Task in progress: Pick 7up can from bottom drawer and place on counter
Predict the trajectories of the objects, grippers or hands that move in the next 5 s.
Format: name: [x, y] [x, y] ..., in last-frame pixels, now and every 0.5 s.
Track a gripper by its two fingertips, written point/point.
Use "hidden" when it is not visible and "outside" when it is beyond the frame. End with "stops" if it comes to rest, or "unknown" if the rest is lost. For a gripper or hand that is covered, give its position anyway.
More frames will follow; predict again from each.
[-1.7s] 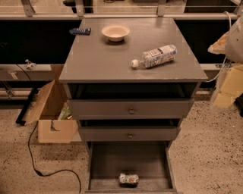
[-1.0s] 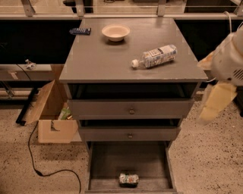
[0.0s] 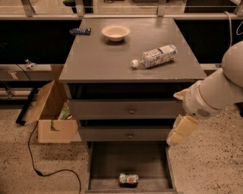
robot gripper: [170, 143]/[174, 95] [158, 155]/[163, 112] [146, 167]/[152, 128] [138, 175]/[145, 139] [138, 175]/[145, 141] [137, 175]/[143, 144] [133, 177]/[140, 148] [131, 179]/[137, 151] [130, 180]/[136, 153] [130, 182]/[134, 155] [128, 184]/[131, 157]

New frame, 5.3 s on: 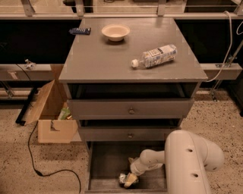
7up can: [129, 179] [125, 174] [127, 169] [129, 167] [130, 168] [129, 168] [130, 172] [130, 169] [133, 159] [136, 147] [135, 134]
robot gripper: [126, 186]/[129, 159] [125, 181]/[126, 163] [127, 176]/[128, 161] [129, 174]/[130, 159] [130, 175]/[131, 160] [130, 176]/[130, 160] [133, 181]/[131, 162] [132, 178]/[131, 159] [135, 169]/[134, 150] [137, 157]/[137, 139] [137, 144]/[138, 125]

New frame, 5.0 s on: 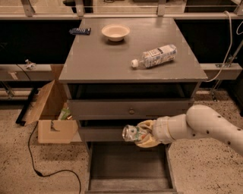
7up can: [135, 134] [132, 127] [132, 120] [131, 97] [132, 80] [131, 69] [130, 63] [123, 52] [116, 48] [111, 48] [108, 49]
robot gripper: [137, 144]/[138, 125] [133, 137]/[135, 117] [133, 130]/[134, 110] [133, 108]/[134, 87] [134, 91]/[134, 69] [134, 81]/[134, 58] [132, 74]/[134, 52] [125, 63]/[126, 42] [117, 58]/[119, 38] [111, 58]/[114, 38] [108, 58]/[111, 39]

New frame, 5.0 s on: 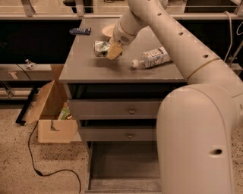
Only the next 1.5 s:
robot gripper: [108, 58]/[111, 39] [107, 59]/[110, 39] [109, 60]/[112, 36] [110, 59]/[115, 32]

